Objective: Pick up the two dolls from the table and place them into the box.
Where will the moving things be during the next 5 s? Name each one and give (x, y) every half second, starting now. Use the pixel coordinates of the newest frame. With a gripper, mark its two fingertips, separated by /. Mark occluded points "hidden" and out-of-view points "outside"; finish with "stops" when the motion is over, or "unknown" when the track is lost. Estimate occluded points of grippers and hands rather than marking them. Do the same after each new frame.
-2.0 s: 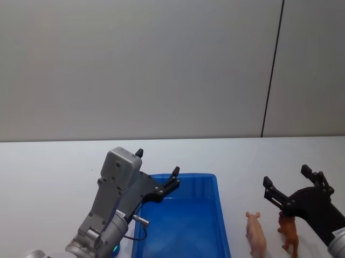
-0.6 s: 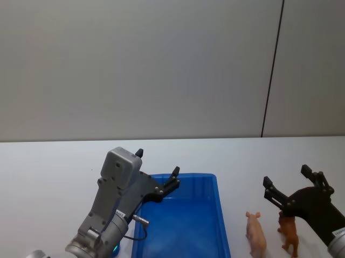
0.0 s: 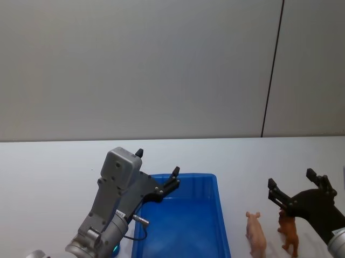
brown toy lion: (288, 228) (288, 228) (288, 228) (288, 227) (287, 225) (286, 223) (279, 206) (253, 190) (215, 187) (204, 218) (199, 240)
robot's right gripper: (270, 182)/(306, 172) (273, 195)/(309, 186) (275, 207)/(311, 201) (275, 223)/(311, 217) (277, 236)/(303, 232) (282, 235)/(293, 234) (277, 219)/(288, 216) (253, 202)/(262, 198) (216, 200)/(225, 195) (183, 209)/(200, 196) (187, 208)/(216, 191)

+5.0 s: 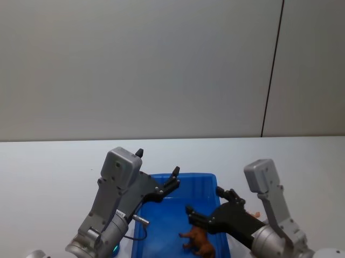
brown toy lion: (199, 240) (199, 240) (199, 240) (199, 240) (199, 240) (199, 240) (199, 240) (199, 240) (195, 241) (190, 242) (190, 242)
pink toy pig: (256, 235) (256, 235) (256, 235) (256, 235) (256, 234) (256, 227) (253, 205) (234, 195) (204, 216) (203, 221) (203, 221)
robot's right gripper: (187, 208)/(216, 191) (215, 202)/(247, 188) (241, 214)/(276, 203) (244, 233)/(278, 224) (244, 240)/(267, 234) (251, 238)/(264, 234) (252, 215)/(266, 212) (229, 198)/(242, 193) (196, 202)/(215, 193) (196, 203)/(227, 190) (231, 198)/(266, 188)

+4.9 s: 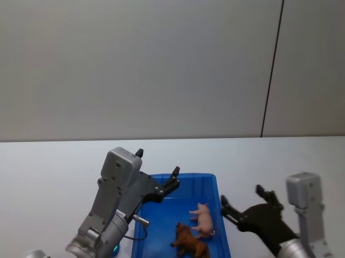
blue toy duck: (108, 243) (108, 243) (108, 243) (108, 243) (108, 243) (108, 243) (108, 243) (108, 243) (106, 244) (107, 233) (115, 206)
robot's left gripper: (140, 151)/(174, 168) (140, 151)/(174, 168) (140, 151)/(174, 168) (126, 157)/(161, 172) (99, 173)/(134, 185) (86, 193)/(121, 203) (86, 210)/(119, 219) (89, 221)/(117, 228) (97, 228)/(109, 231) (102, 221)/(110, 222) (109, 192)/(116, 193)
robot's right gripper: (222, 199)/(256, 188) (249, 198)/(285, 189) (257, 197)/(294, 189) (260, 197)/(297, 189) stops

